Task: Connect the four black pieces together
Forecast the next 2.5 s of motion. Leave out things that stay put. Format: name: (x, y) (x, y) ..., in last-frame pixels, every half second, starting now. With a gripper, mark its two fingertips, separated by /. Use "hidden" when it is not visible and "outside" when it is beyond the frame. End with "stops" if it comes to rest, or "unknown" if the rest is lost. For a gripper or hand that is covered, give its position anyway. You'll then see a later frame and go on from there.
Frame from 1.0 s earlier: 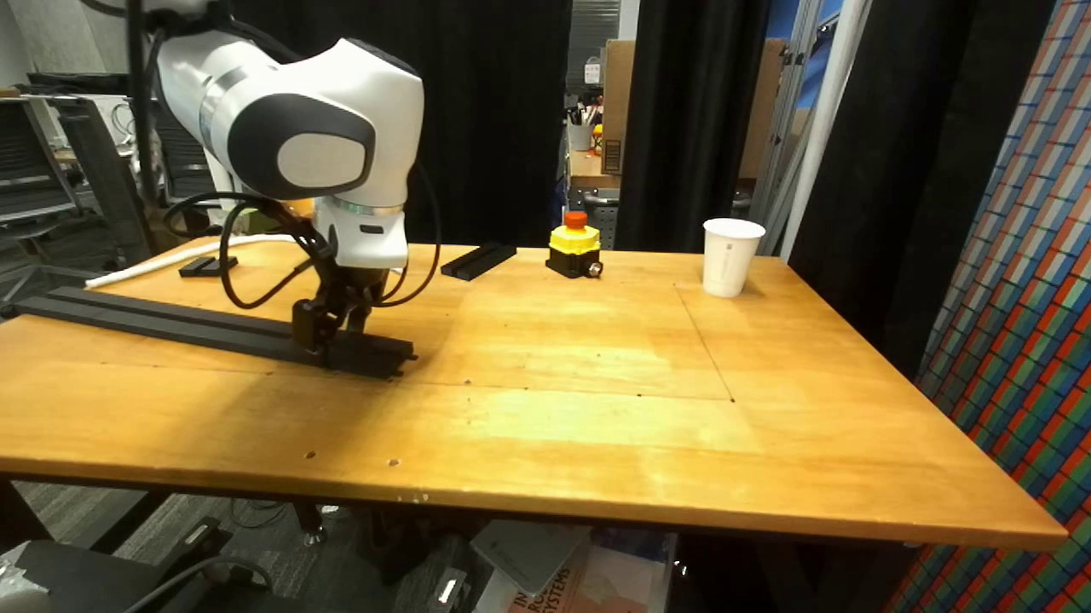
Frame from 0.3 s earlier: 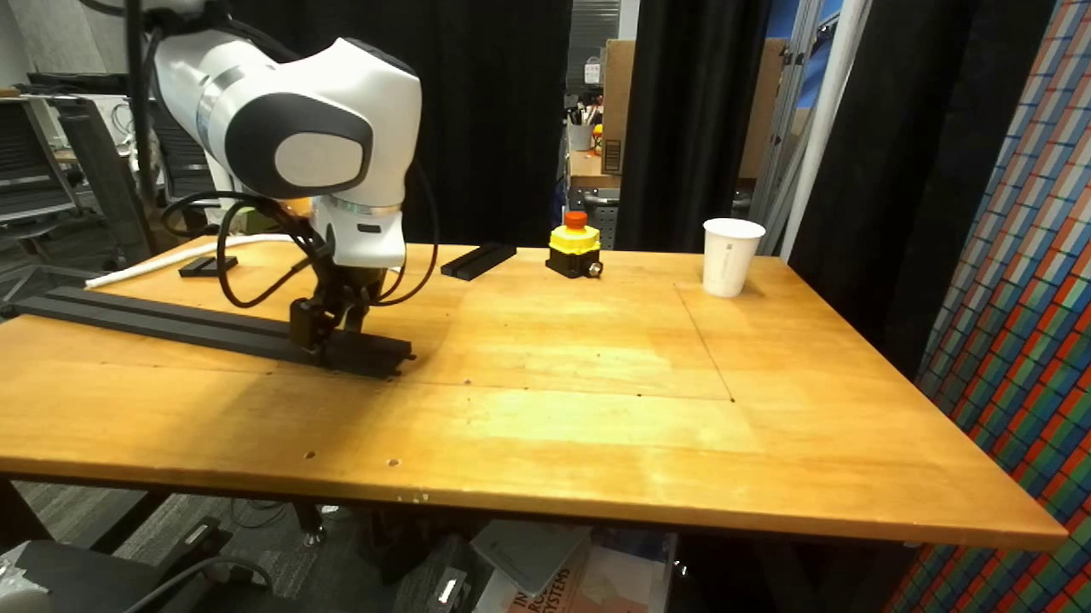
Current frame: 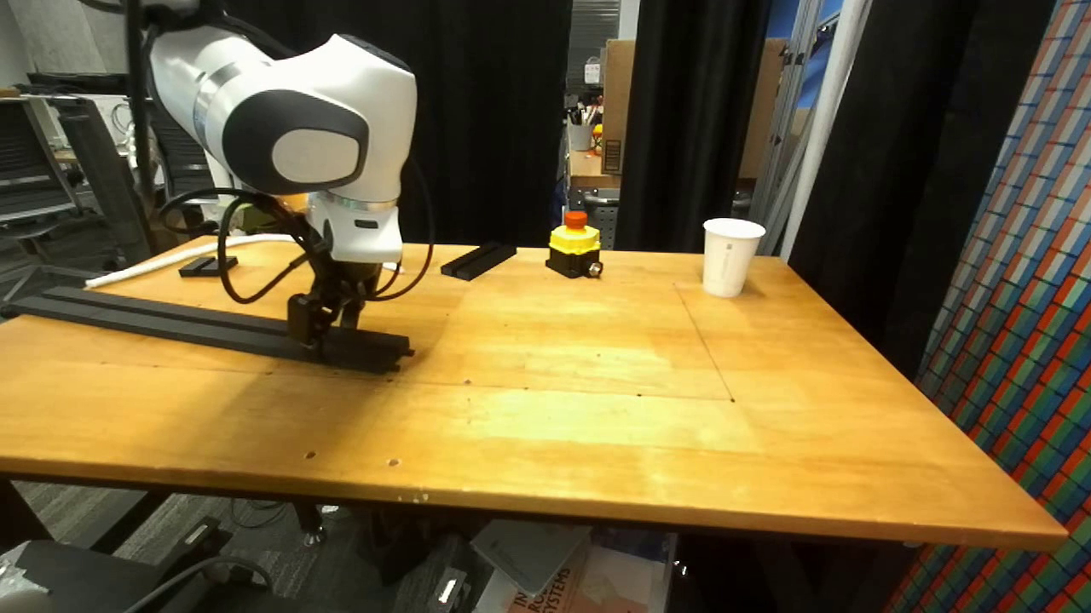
gripper: (315, 358)/(347, 331) (307, 353)/(348, 319) (307, 349)/(346, 315) (344, 318)/(358, 285) (377, 230)/(356, 213) (412, 172)/(354, 169)

